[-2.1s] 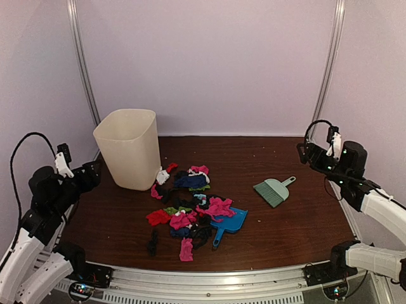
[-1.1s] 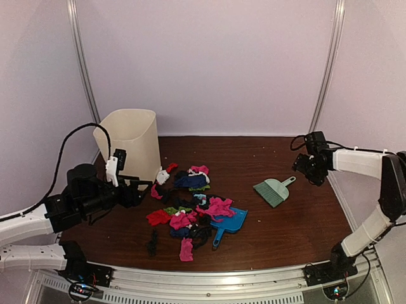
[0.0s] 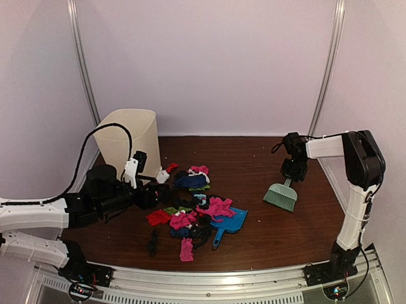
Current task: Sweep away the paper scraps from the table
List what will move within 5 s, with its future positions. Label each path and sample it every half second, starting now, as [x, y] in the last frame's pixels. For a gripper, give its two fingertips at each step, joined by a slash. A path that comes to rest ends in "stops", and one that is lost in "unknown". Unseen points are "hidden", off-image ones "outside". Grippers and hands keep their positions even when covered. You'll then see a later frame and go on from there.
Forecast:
green hand brush: [281, 196] [279, 198] [277, 196] [272, 194] [264, 193] [257, 194] [248, 195] [227, 197] [216, 212] [211, 223] [210, 224]
robot's left gripper: [155, 180]/[168, 187] [166, 183]/[179, 190] [187, 180]/[199, 189] [213, 168]/[224, 177] [242, 172]/[253, 181] [252, 184]/[254, 186] [245, 188]/[246, 189] [222, 187]/[223, 188] [210, 203]/[209, 205] [209, 211]/[208, 213] [208, 212]/[208, 214]
robot's right gripper: [288, 177]/[291, 179] [284, 178]/[287, 180] [281, 170]/[284, 171] [276, 162]/[279, 164] [268, 160]/[271, 162] [270, 160]/[273, 162] [271, 158]/[288, 166] [265, 177]/[277, 170] [250, 201]/[254, 191] [234, 214]/[235, 204] [229, 221]/[230, 215]

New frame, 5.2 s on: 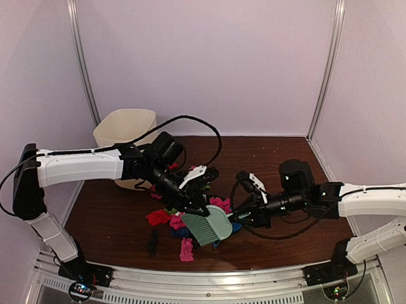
green hand brush: [210, 224] [210, 224] [209, 225] [215, 214] [247, 181] [271, 165] [274, 167] [276, 169] [278, 169] [281, 165] [277, 158]
blue dustpan: [228, 222] [228, 222] [228, 222] [228, 222] [228, 222] [228, 222] [228, 222] [229, 222] [240, 220] [247, 214] [233, 190]
large crumpled pink scrap: [219, 206] [219, 206] [219, 206] [219, 206] [219, 206] [219, 206] [219, 206] [219, 206] [233, 202] [244, 197] [248, 194]
thin pink-red scrap: hidden hidden hidden hidden [209, 213] [209, 213] hidden [209, 213] [215, 212] hidden [223, 214]
robot's left gripper: [208, 213]/[208, 214] [208, 213]/[208, 214] [208, 212]/[208, 214] [208, 206]/[208, 210] [181, 170]/[198, 185] [197, 209]/[210, 221] [209, 234]/[221, 244] [213, 234]/[225, 244] [219, 238]/[224, 241] [226, 232]/[229, 234] [223, 217]/[226, 220]
robot's right gripper: [229, 219]/[230, 216] [229, 220]/[231, 215] [229, 219]/[231, 215] [231, 214]/[231, 214] [256, 181]/[257, 181] [280, 171]/[280, 171] [285, 173]/[285, 173] [286, 175]/[286, 175] [287, 176]/[287, 176] [290, 175]/[290, 175] [293, 164]/[293, 164]

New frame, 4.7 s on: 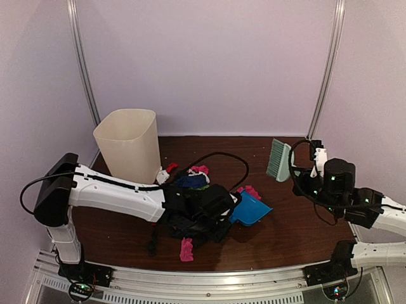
green hand brush: [282, 161] [272, 155] [216, 207] [209, 219] [245, 195] [227, 192] [214, 227] [248, 203] [247, 190] [242, 187] [236, 184]
blue dustpan: [249, 210] [219, 171] [180, 155] [173, 154] [174, 155] [174, 155] [172, 154] [174, 156] [176, 155] [177, 160] [178, 165]
large crumpled pink scrap: [248, 194] [247, 194] [247, 194] [248, 194] [249, 193] [253, 190] [254, 189] [254, 189] [257, 186] [255, 184] [254, 181]
long pink scrap: [186, 250] [186, 250] [186, 250] [192, 246] [206, 237] [207, 236] hidden [228, 206] [241, 205] [244, 205] [246, 204]
large black scrap: [201, 234] [203, 232] [203, 232] hidden [228, 201] [234, 201] [233, 199] [233, 197] [236, 196] [241, 196] [246, 197]
thin pink-red scrap: hidden [223, 214] [223, 214] [221, 209] [224, 190] hidden [225, 190] [225, 190] [225, 191] hidden hidden
small black scrap: hidden [221, 202] hidden [219, 198] [219, 190] hidden [218, 189] [218, 189] [218, 189] [221, 190] [224, 190]
robot's left gripper: [225, 227]/[228, 230] [196, 196]/[200, 198] [161, 182]/[165, 184] [155, 181]/[159, 183] [155, 183]/[160, 185] [155, 183]/[160, 184] [154, 181]/[158, 183] [155, 183]/[159, 184] [157, 182]/[161, 183] [157, 185]/[161, 187] [156, 189]/[160, 191]
robot's right gripper: [292, 169]/[293, 169] [285, 162]/[285, 162] [230, 207]/[230, 207] [222, 215]/[222, 215] [255, 195]/[256, 195] [241, 193]/[241, 193] [229, 225]/[229, 224] [260, 204]/[261, 204] [257, 191]/[257, 191] [234, 179]/[234, 179] [244, 183]/[245, 183]

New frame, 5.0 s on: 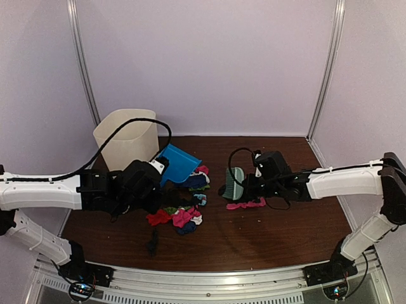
green hand brush: [236, 184] [260, 172] [281, 158] [293, 151] [280, 159] [266, 167] [257, 173] [250, 179] [255, 173] [283, 168] [283, 184]
blue dustpan: [178, 165] [191, 172] [207, 182] [226, 196] [228, 203] [226, 202] [227, 203] [228, 203] [229, 205] [230, 208] [232, 211]
large crumpled pink scrap: [254, 181] [263, 178] [265, 177] [266, 177] [266, 177] [257, 178] [246, 185] [236, 196] [230, 203] [232, 206] [235, 209]
long pink scrap: [246, 204] [264, 206] [275, 207] [275, 207] [275, 207] [276, 208] [277, 208] [277, 208] [277, 208] [277, 208] [274, 210]
large black scrap: [246, 197] [262, 198] [272, 199] [272, 199] [272, 199] [272, 199] [273, 200] [273, 201] [273, 201] [273, 201] [268, 202]
thin pink-red scrap: hidden hidden [261, 193] [261, 193] [261, 193] [261, 195] [260, 200] [260, 203] [258, 202] [257, 200] [254, 202]
small black scrap: [225, 190] [242, 191] [253, 191] [253, 191] [253, 191] [252, 192] [250, 197] [250, 201] [250, 203] stops
robot's left gripper: [156, 189]/[160, 191] [166, 194]/[170, 196] [182, 200]/[185, 203] [200, 211]/[202, 214] [208, 213]/[210, 216] [202, 212]/[205, 214] [203, 212]/[205, 215] [204, 214]/[206, 216] [205, 215]/[207, 218] [206, 218]/[208, 221] [208, 221]/[210, 223]
robot's right gripper: [244, 183]/[245, 183] [276, 175]/[277, 175] [289, 163]/[290, 163] [299, 155]/[300, 155] [286, 167]/[287, 167] [271, 169]/[272, 168] [266, 172]/[266, 171] [258, 182]/[258, 182] [265, 172]/[266, 172] [297, 171]/[298, 171] [291, 187]/[291, 187]

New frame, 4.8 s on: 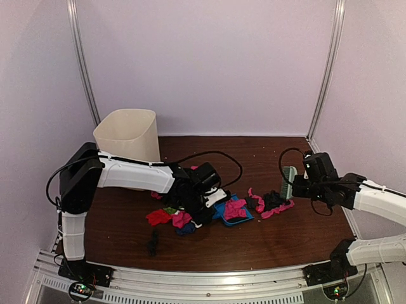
green hand brush: [290, 183] [269, 187] [276, 178] [292, 180] [280, 186] [288, 189] [293, 192] [280, 191] [267, 190] [252, 194] [248, 193]
long pink scrap: [277, 208] [266, 215] [266, 213] [266, 213] [266, 213] [268, 212] [269, 212] [267, 210] [263, 210] [259, 212] [255, 212]
large black scrap: [273, 201] [258, 205] [258, 204] [258, 204] [258, 204] [260, 204] [261, 203] [258, 203] [253, 202] [247, 201] [243, 200]
thin pink-red scrap: [257, 200] [248, 206] [247, 206] [247, 206] [248, 206] [250, 207] [251, 207] [251, 207] [248, 207] [243, 211] [241, 210]
small black scrap: [251, 203] [244, 208] [244, 208] [244, 208] [244, 208] [246, 209] [247, 210] [247, 210] [245, 208] hidden hidden
robot's right gripper: [296, 184]/[296, 184] [277, 188]/[277, 188] [288, 178]/[289, 178] [299, 181]/[300, 181] [287, 187]/[288, 187] [302, 180]/[303, 180] [298, 192]/[299, 192] [283, 192]/[283, 192] [271, 191]/[272, 191] [261, 195]/[261, 195] [257, 195]/[258, 195]

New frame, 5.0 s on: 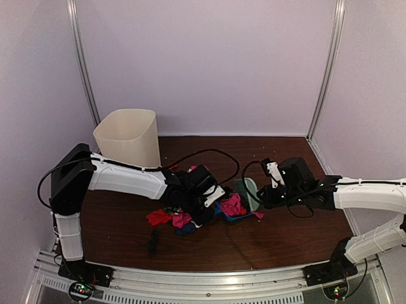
green hand brush: [249, 194] [244, 182] [234, 162] [219, 140] [197, 119] [177, 99] [165, 93] [151, 103] [137, 99] [143, 93] [162, 84]
blue dustpan: [231, 208] [227, 196] [225, 180] [216, 162] [195, 142] [173, 123] [159, 115] [144, 125] [133, 130] [130, 129] [130, 127]
large crumpled pink scrap: [232, 205] [227, 193] [224, 178] [213, 160] [192, 138] [170, 116] [157, 103] [143, 115] [131, 120] [128, 120] [127, 119]
long pink scrap: [256, 213] [251, 201] [243, 180] [230, 157] hidden hidden hidden hidden hidden hidden hidden
large black scrap: [244, 200] [238, 188] [228, 169] [215, 148] [193, 127] [172, 107] [163, 100] [149, 111] [136, 113] hidden hidden
thin pink-red scrap: [241, 210] [237, 200] [232, 183] [223, 163] [203, 140] [182, 120] [171, 112] [158, 122] [148, 122] [143, 122] [141, 121]
robot's left gripper: [209, 216]/[211, 219] [207, 206]/[209, 208] [204, 191]/[206, 194] [191, 174]/[194, 177] [174, 158]/[178, 160] [156, 139]/[159, 140] [145, 120]/[149, 121] [131, 133]/[135, 134] [121, 141]/[124, 141] [117, 141]/[121, 141] [118, 140]/[121, 141]
robot's right gripper: [258, 195]/[258, 195] [254, 183]/[255, 183] [246, 163]/[247, 163] [232, 140]/[233, 140] [211, 119]/[211, 119] [192, 100]/[192, 100] [179, 96]/[179, 96] [164, 106]/[165, 106] [153, 103]/[154, 102] [156, 97]/[156, 97] [171, 97]/[171, 97]

